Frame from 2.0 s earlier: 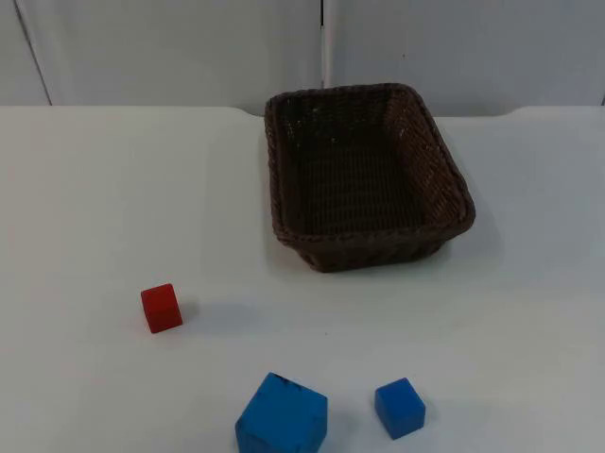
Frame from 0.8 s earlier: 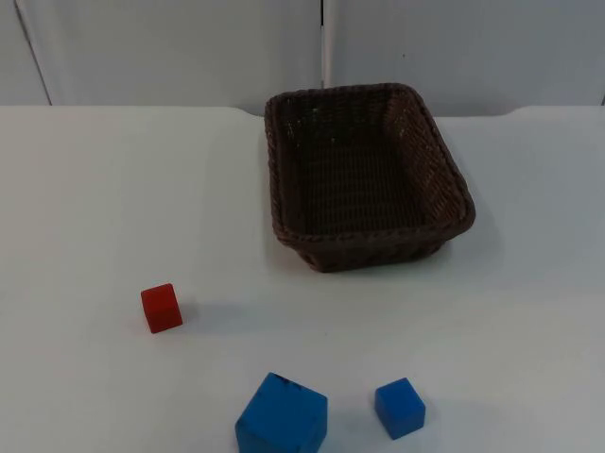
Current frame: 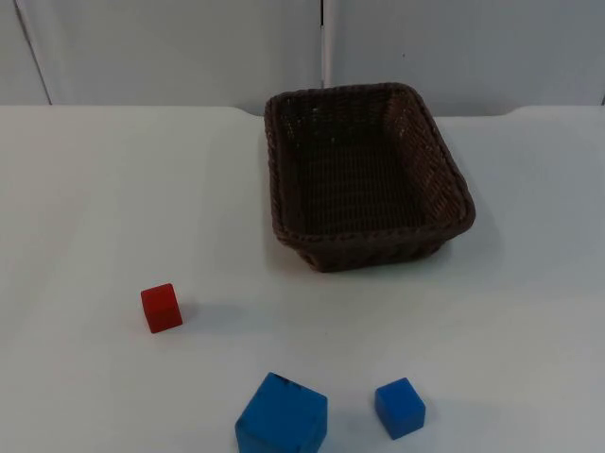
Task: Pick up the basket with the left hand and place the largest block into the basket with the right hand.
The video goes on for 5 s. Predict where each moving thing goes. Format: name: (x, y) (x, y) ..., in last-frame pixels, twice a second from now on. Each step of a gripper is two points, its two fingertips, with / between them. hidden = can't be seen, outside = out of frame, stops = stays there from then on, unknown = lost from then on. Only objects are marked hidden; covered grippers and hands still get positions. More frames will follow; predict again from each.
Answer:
dark brown wicker basket: (365, 176) (365, 176) (365, 176) (365, 176) (365, 176) (365, 176) (365, 173) (367, 149) (304, 49) (220, 24) (228, 8)
left gripper: outside outside outside (167, 42)/(268, 25) (201, 104)/(294, 84) (230, 180)/(316, 160) (254, 213)/(309, 200) (276, 159)/(295, 163) (197, 28)/(225, 37) outside outside

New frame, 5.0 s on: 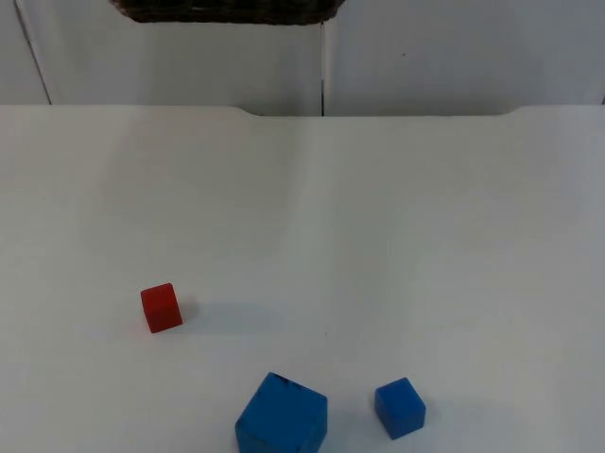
dark brown wicker basket: (228, 8) (228, 7) (230, 9) (229, 10) (225, 12) (218, 14) (217, 15) (217, 15) (216, 16) (216, 18) (217, 22)
large blue cube: (282, 420) (282, 420) (282, 420) (282, 420) (282, 420) (282, 420) (282, 420) (285, 424) (309, 426) (386, 425) (458, 415)
right gripper: outside outside (560, 385)/(539, 451) (434, 364)/(381, 451) (333, 402)/(285, 451) (300, 394)/(259, 451) (297, 396)/(258, 451) (301, 399)/(270, 451) (323, 398)/(293, 451) (405, 392)/(369, 451) (482, 373)/(438, 451)

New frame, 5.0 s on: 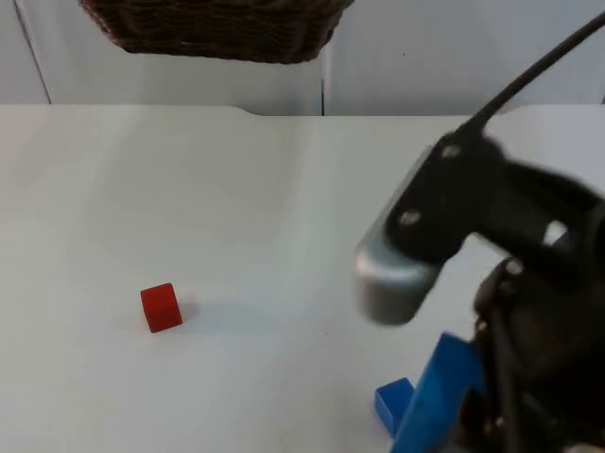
dark brown wicker basket: (217, 22) (216, 28) (216, 28) (216, 28) (216, 28) (216, 29) (215, 32) (213, 35) (224, 45) (254, 64) (341, 144)
large blue cube: (458, 415) (510, 250) (525, 119) hidden hidden hidden hidden hidden (302, 12) (320, 37) (395, 128)
left gripper: outside outside outside outside outside outside outside outside outside (151, 43)/(177, 51) (240, 126)/(261, 133)
right gripper: (482, 373)/(438, 451) (552, 187)/(463, 300) (577, 61)/(469, 162) outside outside outside outside outside outside outside outside

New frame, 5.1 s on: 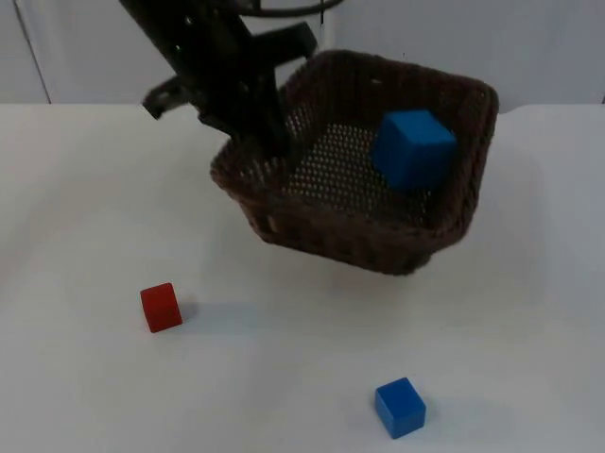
dark brown wicker basket: (361, 163) (374, 222) (375, 227) (376, 232) stops
large blue cube: (413, 150) (421, 208) (422, 214) (422, 220) stops
left gripper: (262, 147)/(282, 154) (280, 210)/(299, 216) (261, 174)/(306, 172) (243, 138)/(313, 129) (204, 83)/(287, 75) (163, 35)/(256, 27) (90, 48)/(186, 31) (0, 71)/(95, 40) (0, 94)/(3, 59) outside outside

